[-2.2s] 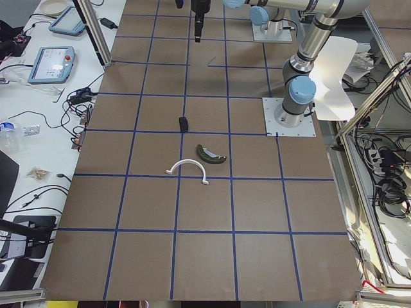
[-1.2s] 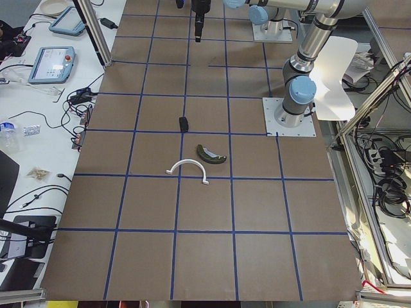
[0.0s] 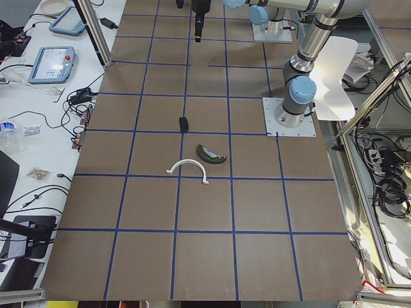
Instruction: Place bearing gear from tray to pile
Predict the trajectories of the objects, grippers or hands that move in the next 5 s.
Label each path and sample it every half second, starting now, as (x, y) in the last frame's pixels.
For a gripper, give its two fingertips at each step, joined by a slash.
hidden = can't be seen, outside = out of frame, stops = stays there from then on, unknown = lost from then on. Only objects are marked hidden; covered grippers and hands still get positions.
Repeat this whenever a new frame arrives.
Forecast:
small black bearing gear: hidden hidden hidden hidden hidden hidden hidden hidden (200, 55) (202, 63) (204, 69)
robot's right gripper: outside outside outside outside outside outside (196, 15)/(196, 13) (196, 41)/(197, 40) (202, 58)/(202, 56) (204, 68)/(204, 67) (205, 72)/(205, 70)

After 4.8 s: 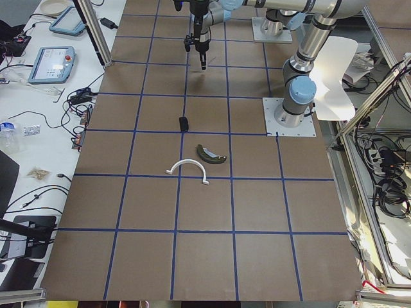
small black bearing gear: (204, 68) (204, 71) (204, 72) (205, 72) (205, 73) (205, 74) (203, 78) (201, 83) (201, 94) (203, 109) (205, 122)
robot's left gripper: (197, 44)/(199, 31) (196, 55)/(197, 43) (197, 79)/(198, 67) (201, 88)/(202, 76) (204, 77)/(204, 67) (206, 76)/(206, 67) (206, 74)/(206, 72) (201, 80)/(201, 78) (198, 99)/(199, 97) (201, 117)/(201, 115) (205, 123)/(205, 121)
robot's right gripper: (205, 70)/(205, 69) (204, 73)/(204, 70) (204, 63)/(204, 54) (207, 37)/(205, 28) (207, 10)/(205, 2) outside outside outside outside outside outside

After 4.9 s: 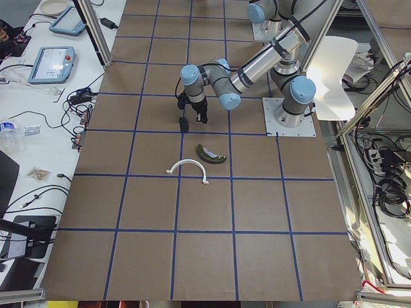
small black bearing gear: hidden hidden hidden hidden hidden hidden hidden hidden (198, 57) (201, 67) (203, 73)
robot's left gripper: (205, 123)/(205, 121) (200, 123)/(203, 113) (191, 92)/(196, 79) (194, 58)/(197, 46) (187, 41)/(191, 30) (194, 42)/(197, 30) (195, 43)/(198, 31) stops
robot's right gripper: outside outside outside outside outside outside (195, 9)/(195, 8) (196, 39)/(197, 37) (199, 60)/(200, 58) (203, 70)/(203, 68) (203, 73)/(204, 69)

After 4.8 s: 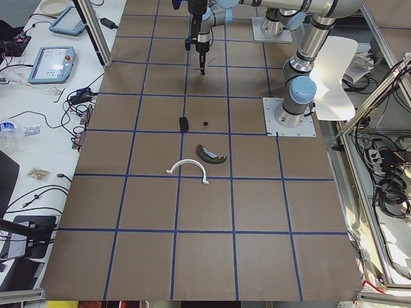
small black bearing gear: (203, 73) (203, 73) (203, 73) (203, 73) (203, 73) (203, 73) (203, 73) (199, 81) (194, 90) (192, 101) (196, 119)
robot's left gripper: (195, 44)/(198, 33) (195, 52)/(198, 40) (194, 71)/(196, 59) (198, 72)/(199, 62) (203, 77)/(204, 67) (202, 79)/(203, 70) (203, 77)/(204, 72) (201, 75)/(202, 72) (195, 82)/(195, 79) (193, 104)/(194, 100) (200, 121)/(201, 117)
robot's right gripper: (204, 73)/(204, 71) (201, 65)/(201, 57) (198, 35)/(197, 26) (202, 12)/(203, 4) outside stops

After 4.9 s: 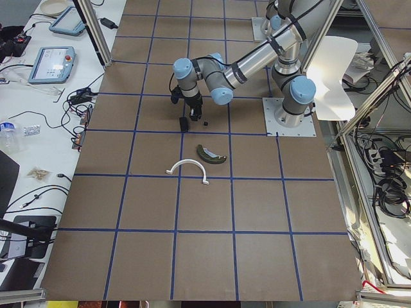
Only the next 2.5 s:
small black bearing gear: (195, 119) (199, 123) (203, 127) (206, 130) stops
robot's left gripper: (199, 120)/(200, 115) (202, 128)/(204, 124) (204, 128)/(205, 124) (201, 129)/(205, 117) (200, 107)/(204, 92) (203, 63)/(205, 50)

